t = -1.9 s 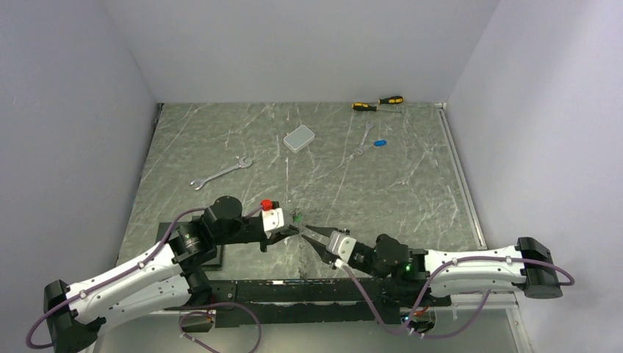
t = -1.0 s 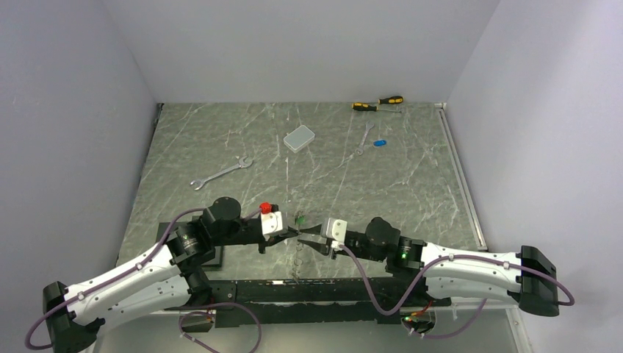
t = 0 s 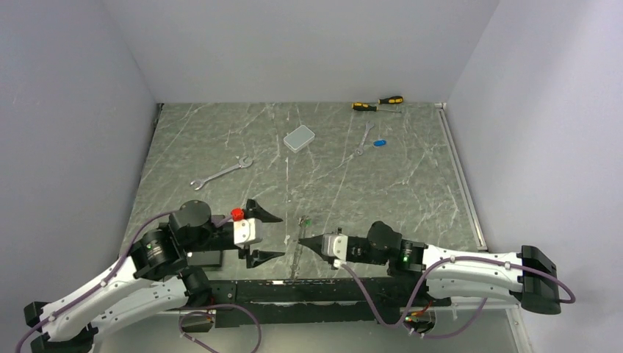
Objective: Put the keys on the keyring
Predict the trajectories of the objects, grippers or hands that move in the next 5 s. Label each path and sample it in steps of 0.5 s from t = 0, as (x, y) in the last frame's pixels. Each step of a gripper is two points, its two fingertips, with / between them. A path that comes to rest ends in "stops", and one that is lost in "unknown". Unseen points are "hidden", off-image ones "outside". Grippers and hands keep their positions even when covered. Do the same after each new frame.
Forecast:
large flat metal keyring: (298, 251) (297, 268) (290, 270) (302, 246) (352, 179) (410, 161) (436, 157) (423, 157) (405, 150) (402, 113) (399, 108)
green-headed key: (307, 222) (308, 244) (291, 240) (291, 229) hidden hidden hidden hidden hidden hidden hidden
robot's left gripper: (283, 221)/(285, 252) (285, 238)/(284, 257) (281, 238)/(280, 258) (272, 214)/(281, 248) (281, 191)/(299, 211) (330, 160)/(346, 173) (354, 140)/(366, 148) (356, 136)/(365, 139) (339, 135)/(348, 138) (261, 162)/(273, 172) (234, 200)/(248, 209)
robot's right gripper: (298, 241)/(298, 241) (297, 260)/(297, 260) (293, 260)/(293, 260) (302, 234)/(302, 234) (363, 155)/(363, 155) (417, 147)/(418, 147) (454, 143)/(454, 143) (455, 151)/(456, 151) (420, 129)/(420, 129) (408, 102)/(408, 102) (399, 104)/(400, 104)

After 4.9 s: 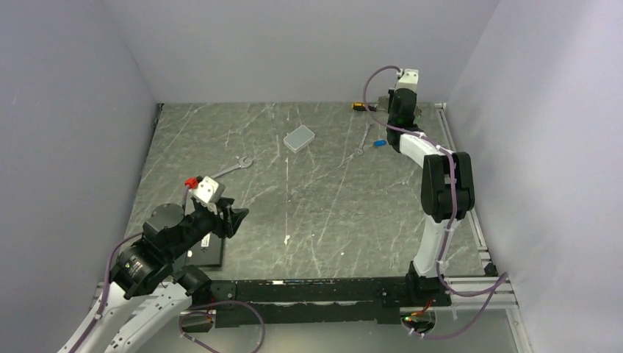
large flat metal keyring: (399, 105) (394, 131) (386, 146) (378, 157) (357, 174) (350, 176) (395, 130) (437, 132) (433, 136) (427, 140) (428, 145)
blue-headed key: (380, 143) (380, 143) hidden hidden hidden hidden (366, 175) stops
robot's left gripper: (234, 200)/(248, 209) (233, 201)/(247, 210) (229, 201)/(243, 211) (228, 202)/(241, 211) (228, 202)/(240, 211) (244, 198)/(254, 205) (294, 173)/(308, 177) (344, 163)/(358, 164) (353, 171)/(364, 170) (358, 174)/(365, 172) (361, 174)/(362, 174)
robot's right gripper: (401, 98)/(402, 98) (394, 130)/(394, 130) (380, 149)/(381, 149) (371, 161)/(371, 161) (351, 187)/(351, 187) (356, 153)/(357, 153) (410, 111)/(410, 111) (449, 113)/(449, 113) (446, 124)/(447, 124) (444, 127)/(444, 127) (442, 130)/(442, 131)

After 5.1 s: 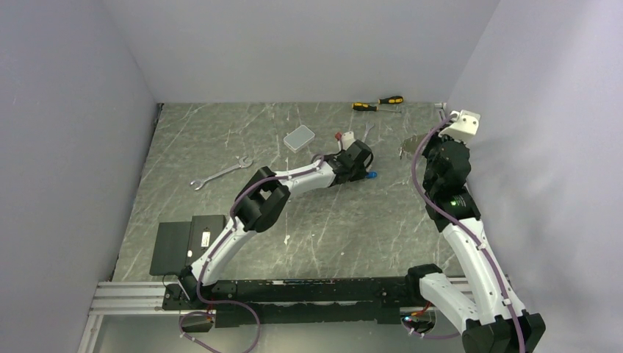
large flat metal keyring: (428, 146) (421, 146) (392, 149) (359, 180) (326, 212) (308, 241) (307, 245) (303, 246) (303, 250) (304, 255) (305, 250)
blue-headed key: (371, 175) (354, 188) (323, 185) (305, 199) (288, 212) (294, 223) (296, 227) (295, 231) (296, 239) stops
green-headed key: hidden hidden hidden hidden hidden hidden (303, 223) (312, 222) (317, 230) (310, 234) (302, 229)
robot's left gripper: (362, 174)/(362, 174) (347, 184)/(347, 184) (317, 181)/(317, 181) (283, 185)/(283, 185) (280, 204)/(280, 204) (293, 217)/(293, 217) (296, 225)/(296, 225) (297, 226)/(297, 226) (296, 236)/(296, 236) stops
robot's right gripper: (442, 131)/(443, 131) (435, 131)/(435, 131) (404, 134)/(405, 134) (356, 162)/(356, 162) (323, 200)/(323, 200) (311, 228)/(311, 227) (308, 238)/(308, 238) (306, 236)/(306, 236) (305, 241)/(305, 241) stops

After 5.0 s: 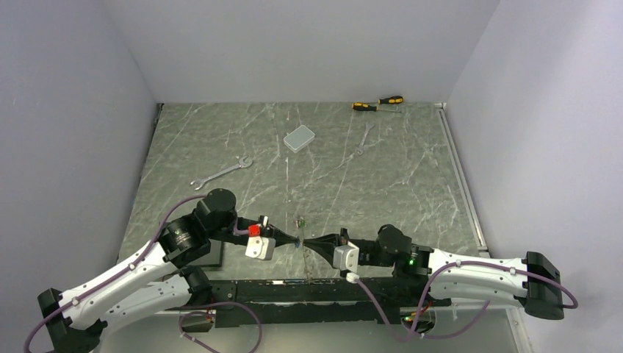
robot's left gripper: (298, 241)/(298, 241) (298, 243)/(298, 243) (298, 245)/(298, 245) (298, 245)/(298, 245) (298, 244)/(298, 244) (297, 244)/(297, 244) (298, 243)/(298, 243) (298, 241)/(298, 241) (297, 239)/(296, 243) (296, 227)/(296, 235) (301, 229)/(301, 233)

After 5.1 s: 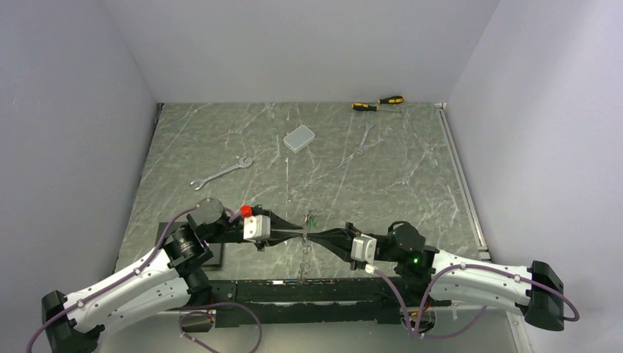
green-headed key: (312, 223) (312, 223) (313, 221) (310, 221) (307, 221) (302, 220) (301, 219) (301, 218) (301, 218) (306, 218) (309, 218)
robot's right gripper: (307, 235)/(307, 235) (307, 234)/(307, 234) (306, 234)/(306, 234) (307, 234)/(307, 233) (307, 238)/(309, 223) (303, 235)/(304, 223) (299, 234)/(300, 226) stops

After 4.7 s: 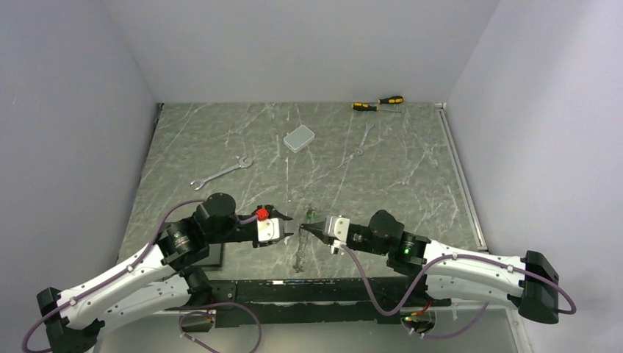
robot's left gripper: (292, 220)/(293, 233) (296, 224)/(297, 233) (298, 230)/(298, 230) (299, 226)/(299, 226) (299, 221)/(299, 221) (296, 218)/(297, 227) stops
robot's right gripper: (301, 226)/(301, 225) (300, 228)/(300, 228) (300, 229)/(300, 228) (300, 223)/(300, 222) (299, 216)/(299, 215) (301, 218)/(301, 218) (298, 226)/(298, 226) (296, 227)/(296, 227) (300, 233)/(306, 213) (304, 235)/(309, 215) (299, 239)/(304, 220)

